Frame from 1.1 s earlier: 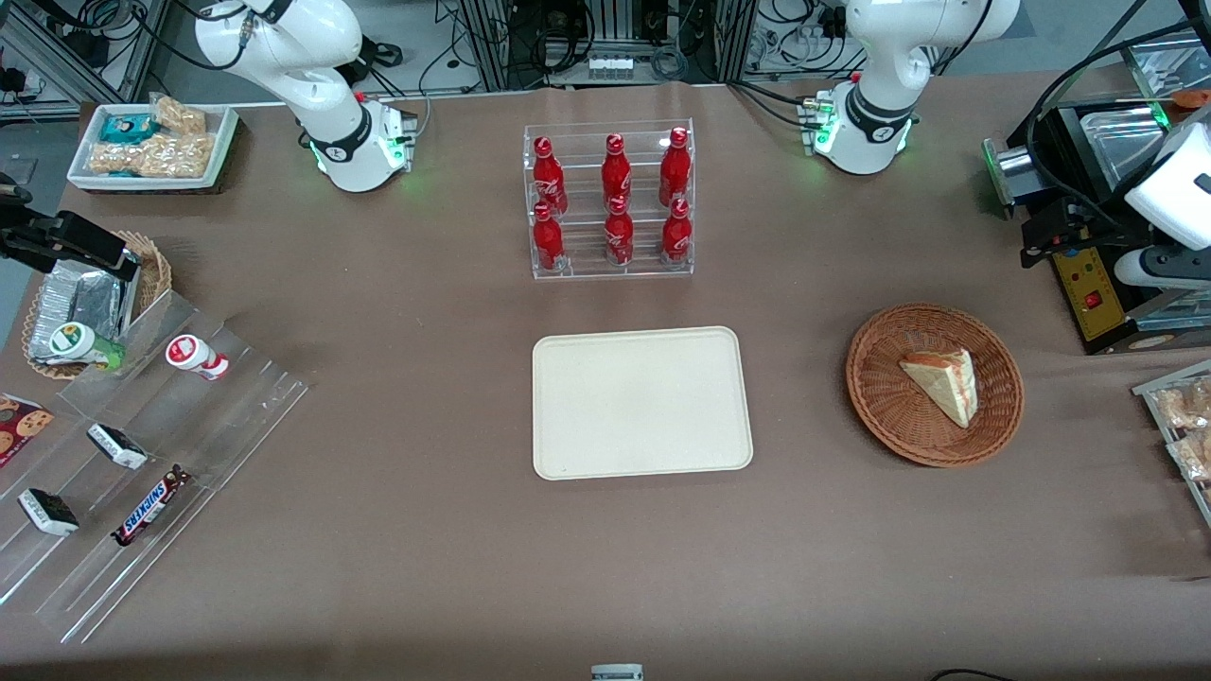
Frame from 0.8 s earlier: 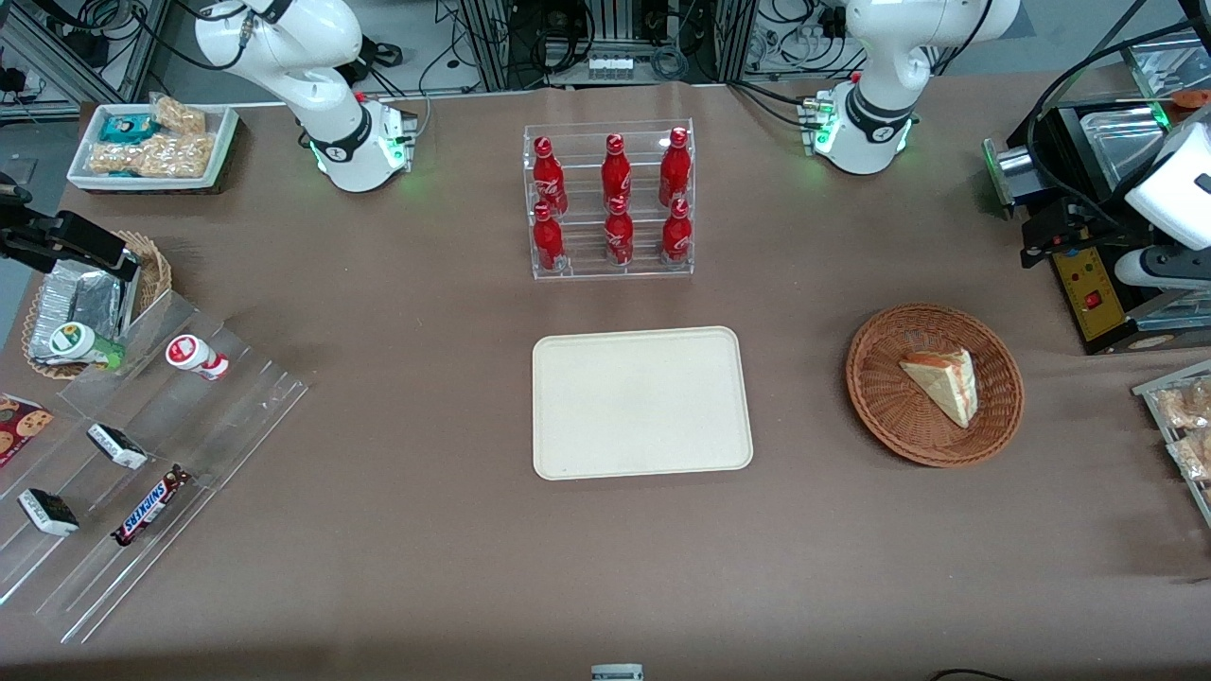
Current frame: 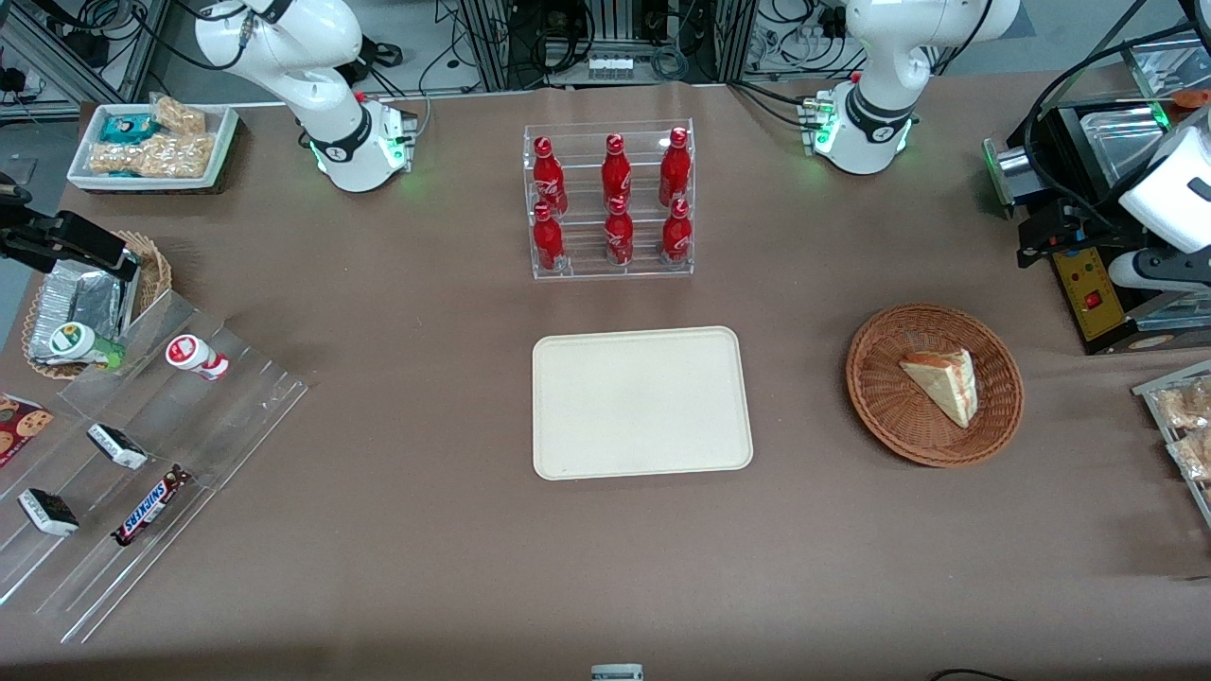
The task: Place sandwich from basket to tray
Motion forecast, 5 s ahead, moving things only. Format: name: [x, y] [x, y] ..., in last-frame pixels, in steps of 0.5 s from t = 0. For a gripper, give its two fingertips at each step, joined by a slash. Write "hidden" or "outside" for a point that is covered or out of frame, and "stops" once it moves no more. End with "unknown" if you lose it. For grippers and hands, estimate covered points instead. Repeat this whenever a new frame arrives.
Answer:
triangular sandwich: [944, 384] [944, 384] [944, 384] [944, 384] [944, 384] [942, 382] [892, 400] [751, 410] [648, 405] stops
gripper: [1023, 261]/[1106, 266] [1005, 303]/[1076, 303] [972, 334]/[1030, 330] [958, 366]/[998, 337] [952, 384]/[981, 347] [943, 373]/[959, 354] [899, 387]/[910, 378] [745, 391]/[754, 388] [644, 381]/[652, 380] [637, 385]/[649, 383] [617, 391]/[669, 383]

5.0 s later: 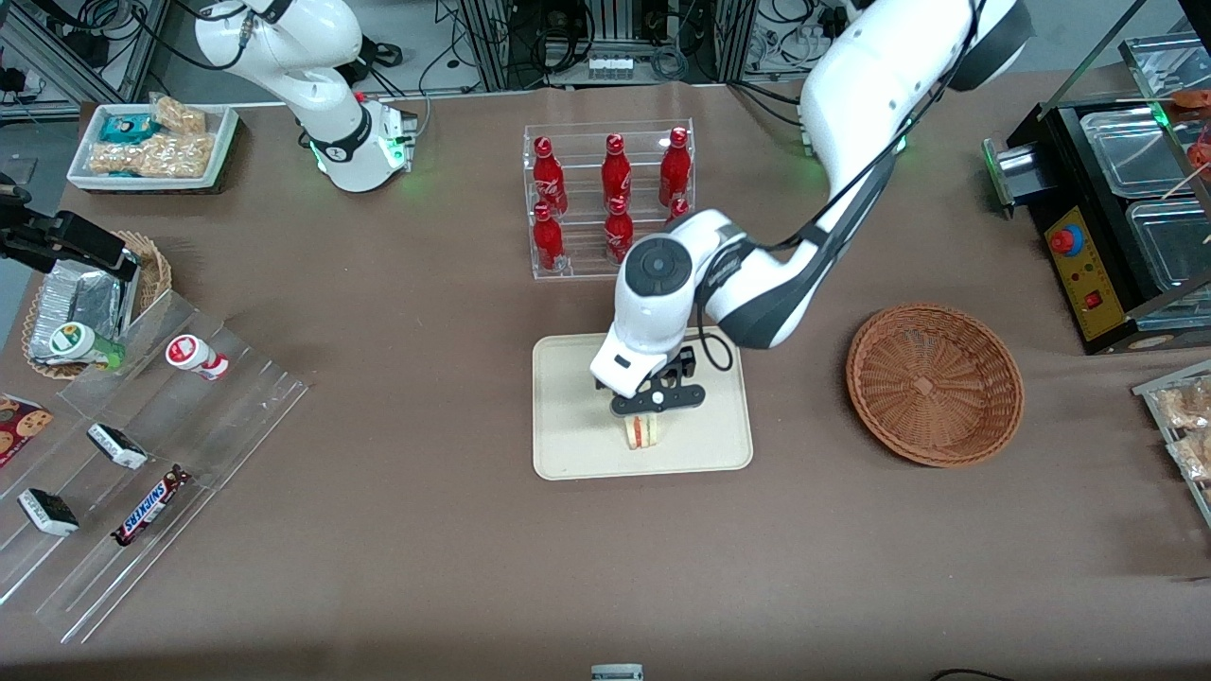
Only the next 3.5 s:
gripper: [618, 392]/[667, 384] [702, 392]/[761, 373] [798, 397]/[858, 376] [888, 338]/[955, 326] [969, 292]/[1044, 291] [1033, 283]/[1112, 284] stops

